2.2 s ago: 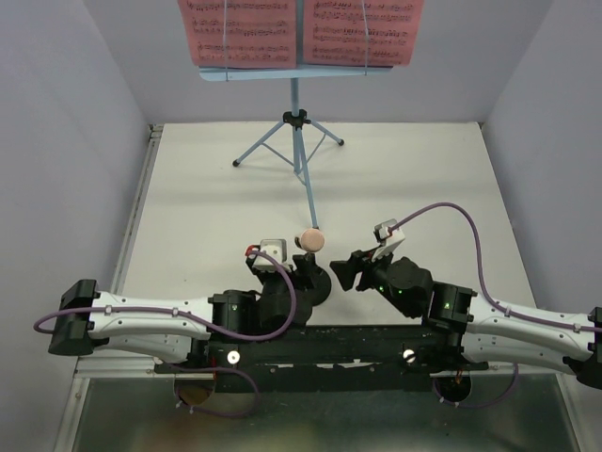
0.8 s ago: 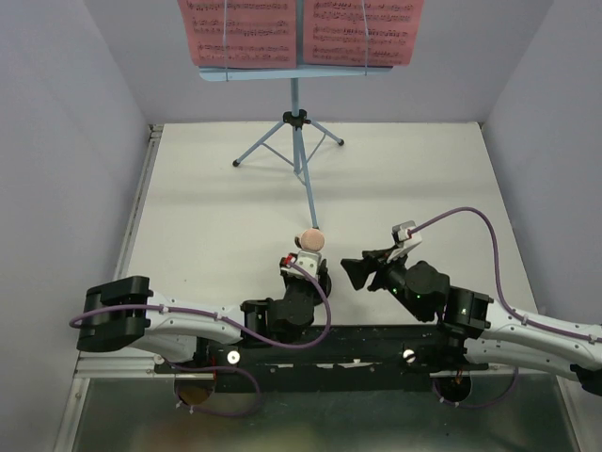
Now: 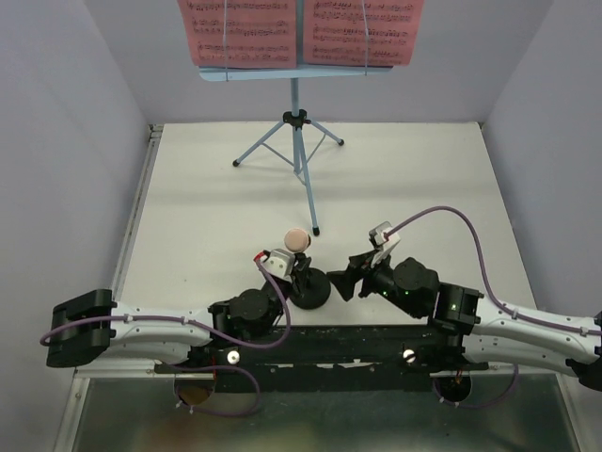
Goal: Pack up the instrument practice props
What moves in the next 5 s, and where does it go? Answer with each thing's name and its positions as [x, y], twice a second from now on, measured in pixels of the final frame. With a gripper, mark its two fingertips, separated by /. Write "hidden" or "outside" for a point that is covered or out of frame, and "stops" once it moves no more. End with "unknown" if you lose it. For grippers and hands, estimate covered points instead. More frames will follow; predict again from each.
peach toy microphone: [297, 241] [308, 248] [309, 251] [310, 253] [310, 253] [315, 242] [323, 236] [352, 220] [362, 222] [359, 230] [360, 234]
black round-base microphone stand: [307, 279] [308, 283] [309, 285] [309, 286] [309, 286] [309, 287] [309, 287] [303, 284] [263, 268] [201, 251] [179, 244]
robot's left gripper: [303, 254]/[309, 256] [311, 259]/[317, 264] [313, 265]/[318, 270] [314, 266]/[319, 272] [314, 266]/[319, 272] [314, 267]/[319, 272] [314, 266]/[319, 272] [310, 264]/[315, 270] [255, 243]/[262, 245] [177, 230]/[184, 227] [154, 220]/[160, 216]
robot's right gripper: [328, 272]/[349, 257] [315, 265]/[334, 243] [308, 259]/[326, 237] [304, 259]/[319, 239] [301, 260]/[320, 236] [308, 244]/[315, 237] [314, 240]/[324, 232] [343, 218]/[355, 214] [354, 219]/[365, 215] [348, 227]/[359, 223] [351, 231]/[362, 227]

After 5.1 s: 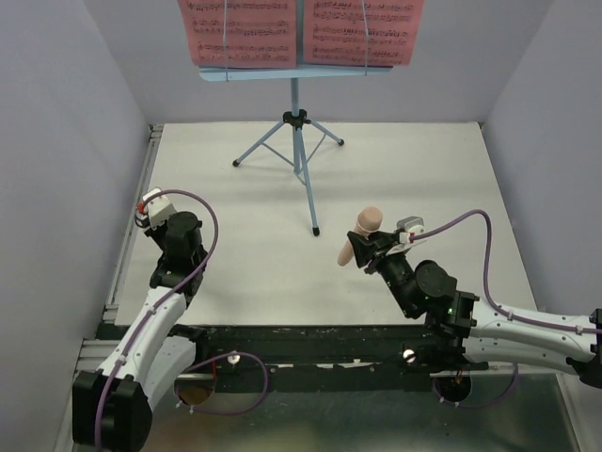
peach toy microphone: [360, 234] [355, 237] [331, 231] [315, 235] [303, 246] [299, 249] [288, 243] [262, 225] [226, 224] [221, 228] [219, 230]
robot's left gripper: [154, 222]/[160, 218] [159, 238]/[176, 227] [163, 239]/[186, 227] [254, 234]/[278, 248] [295, 247]/[307, 270] [301, 256]/[306, 265] [298, 255]/[303, 264] [261, 229]/[272, 230] [222, 227]/[233, 223] [215, 232]/[226, 229] [219, 235]/[229, 232]
robot's right gripper: [351, 231]/[361, 227] [346, 233]/[357, 229] [323, 226]/[334, 222] [310, 228]/[318, 224] [295, 240]/[302, 235] [291, 242]/[296, 238] [288, 243]/[298, 235] [317, 237]/[337, 228] [328, 252]/[349, 244] stops

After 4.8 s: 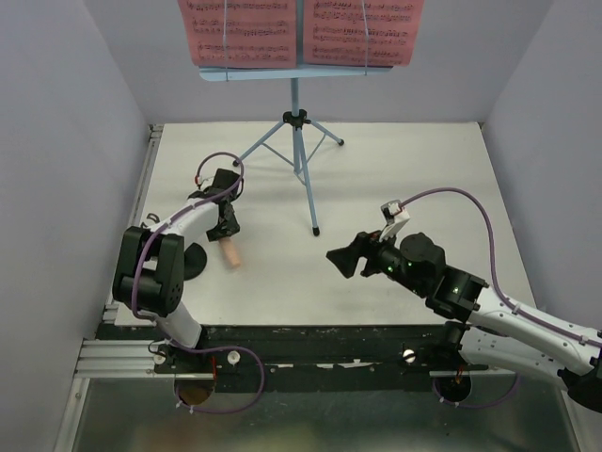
robot's left gripper: [218, 237]/[228, 233] [218, 238]/[229, 235] [218, 237]/[232, 234] [216, 243]/[232, 240] [210, 250]/[225, 246] [207, 231]/[227, 224] [248, 222]/[270, 221] [232, 227]/[260, 225] [248, 211]/[275, 221] [271, 108]/[302, 132] [306, 89]/[330, 115]
robot's right gripper: [329, 252]/[350, 244] [330, 251]/[351, 244] [334, 247]/[356, 239] [335, 247]/[358, 239] [336, 248]/[359, 240] [335, 244]/[358, 236] [328, 240]/[354, 234] [311, 203]/[336, 201] [339, 185]/[360, 187] [392, 158]/[412, 159] [404, 142]/[425, 142]

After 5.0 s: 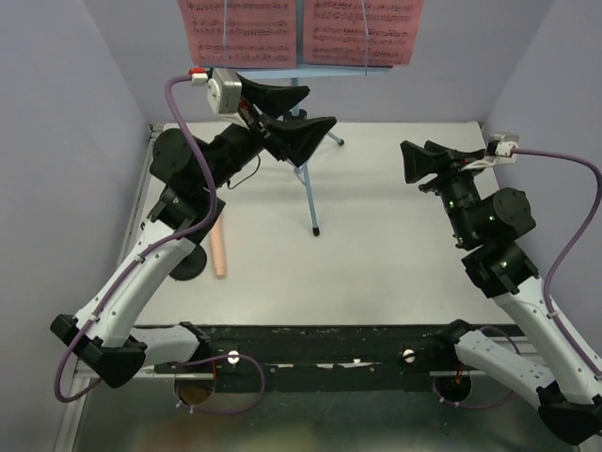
light blue tripod music stand: [295, 94] [295, 94] [295, 94] [295, 94] [294, 96] [292, 100] [285, 107] [281, 111] stops
pink sheet of music: [362, 26] [362, 26] [362, 26] [362, 26] [360, 28] [357, 32] [345, 42] [339, 47] stops
pink sheet of music: [239, 27] [239, 27] [239, 27] [239, 27] [237, 28] [232, 30] [222, 33] [217, 35] stops
robot's left gripper: [307, 87]/[331, 113] [285, 138]/[305, 155] [265, 174]/[290, 176] [259, 170]/[284, 169] [273, 164]/[297, 162] [280, 160]/[303, 159] [280, 165]/[302, 164] [270, 171]/[294, 170] [247, 172]/[272, 174] [232, 182]/[259, 182] [267, 138]/[289, 159]
robot's right gripper: [403, 142]/[424, 141] [345, 180]/[363, 178] [312, 184]/[329, 180] [300, 187]/[314, 184] [292, 197]/[303, 194] [292, 203]/[299, 202] [279, 215]/[284, 214] [273, 219]/[282, 217] [326, 202]/[345, 201] [386, 179]/[419, 186] [439, 144]/[472, 145]

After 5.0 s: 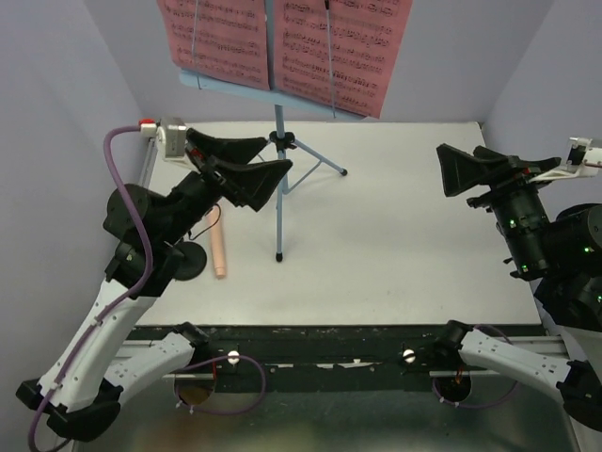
robot's left gripper: [266, 139]/[287, 159] [295, 102]/[321, 121] [297, 88]/[324, 103] [306, 75]/[335, 87] [296, 70]/[325, 81] [298, 73]/[326, 84] [302, 74]/[329, 84] [305, 50]/[332, 61] [320, 49]/[341, 55] [326, 52]/[338, 55] [332, 54]/[337, 55]
robot's right gripper: [440, 144]/[473, 145] [399, 135]/[430, 128] [394, 117]/[416, 109] [364, 110]/[383, 104] [377, 96]/[393, 93] [368, 97]/[375, 95] [367, 97]/[367, 97] stops

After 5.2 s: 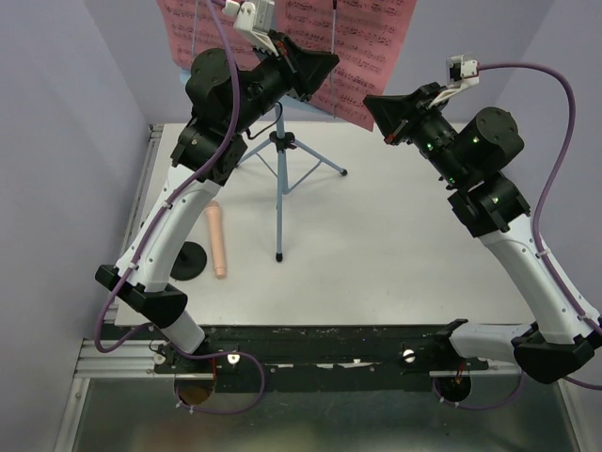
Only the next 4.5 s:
pink sheet of music: [339, 54] [339, 55] [360, 55] [409, 60] [473, 77] [444, 125] [444, 167] [432, 154] [412, 129] [390, 160]
robot's left gripper: [334, 53]/[334, 53] [333, 57]/[333, 57] [327, 63]/[327, 63] [320, 64]/[320, 64] [323, 63]/[323, 63] [321, 71]/[336, 76] [294, 106]/[314, 116] [258, 153]/[277, 166] [250, 186]/[269, 196] [257, 205]/[274, 212]
robot's right gripper: [367, 97]/[367, 97] [369, 98]/[369, 98] [382, 95]/[382, 95] [426, 112]/[426, 112] [468, 149]/[468, 149] [454, 172]/[454, 172] [413, 180]/[413, 180] [424, 127]/[424, 127] [413, 126]/[413, 126] [397, 185]/[397, 185]

